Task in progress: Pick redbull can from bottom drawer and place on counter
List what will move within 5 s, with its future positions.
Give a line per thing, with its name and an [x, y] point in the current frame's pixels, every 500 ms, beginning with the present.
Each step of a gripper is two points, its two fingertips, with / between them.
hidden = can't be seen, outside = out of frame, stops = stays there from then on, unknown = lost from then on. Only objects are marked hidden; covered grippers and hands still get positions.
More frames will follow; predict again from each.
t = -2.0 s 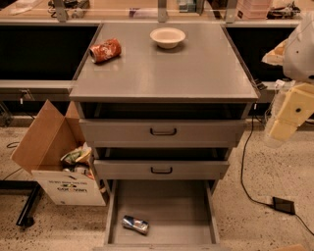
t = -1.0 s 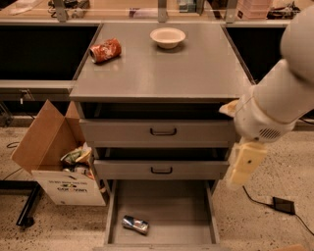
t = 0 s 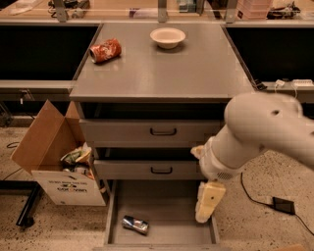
robot gripper with yellow fingers: [200, 220]/[191, 150] [187, 226]/[180, 161] [175, 231]/[170, 171] [168, 232]/[162, 176] [158, 234]/[150, 183] [150, 238]/[143, 192] [148, 236]/[142, 191] [143, 233]/[145, 190] [140, 232]/[144, 192] [137, 233]/[143, 195] [135, 234]/[142, 198]

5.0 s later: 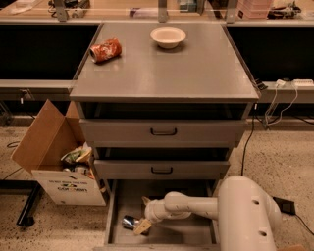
blue and silver Red Bull can: [135, 225] [135, 225] [135, 225] [135, 223] [135, 221] [138, 217] [143, 214] [143, 213] [143, 210] stops
robot gripper with yellow fingers: [135, 234]/[142, 198] [135, 235]/[141, 200] [135, 238]/[142, 202] [134, 233]/[140, 208] [134, 228]/[138, 213] [138, 225]/[141, 210] [144, 222]/[146, 206] [144, 221]/[146, 205] [145, 219]/[145, 201] [146, 217]/[146, 198] [146, 218]/[145, 199]

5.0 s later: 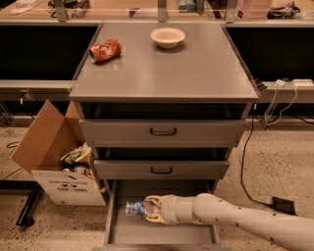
blue and silver Red Bull can: [142, 208] [146, 203] [149, 199] [152, 191] [160, 172] [168, 152] [170, 147] [178, 130] [184, 116] [191, 99] [198, 77]
robot gripper with yellow fingers: [146, 218]/[145, 199] [150, 214]/[149, 193] [153, 210]/[152, 188] [156, 202]/[156, 180] [163, 183]/[164, 161] [170, 164]/[172, 140] [171, 159]/[174, 136] [179, 143]/[182, 120] [185, 128]/[189, 105] [191, 111]/[196, 88] [198, 90]/[204, 67]

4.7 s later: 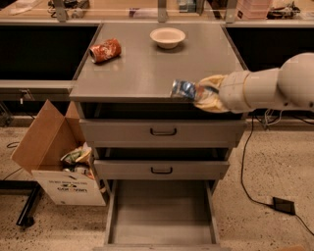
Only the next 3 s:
blue and silver Red Bull can: [194, 92] [200, 70] [203, 62] [204, 61] [206, 61] [208, 62] [210, 63]
robot gripper with yellow fingers: [194, 104]/[200, 81] [200, 83]/[206, 60] [202, 74]/[209, 53] [203, 72]/[211, 53] [203, 75]/[215, 52] [203, 79]/[221, 49] [204, 84]/[227, 46]

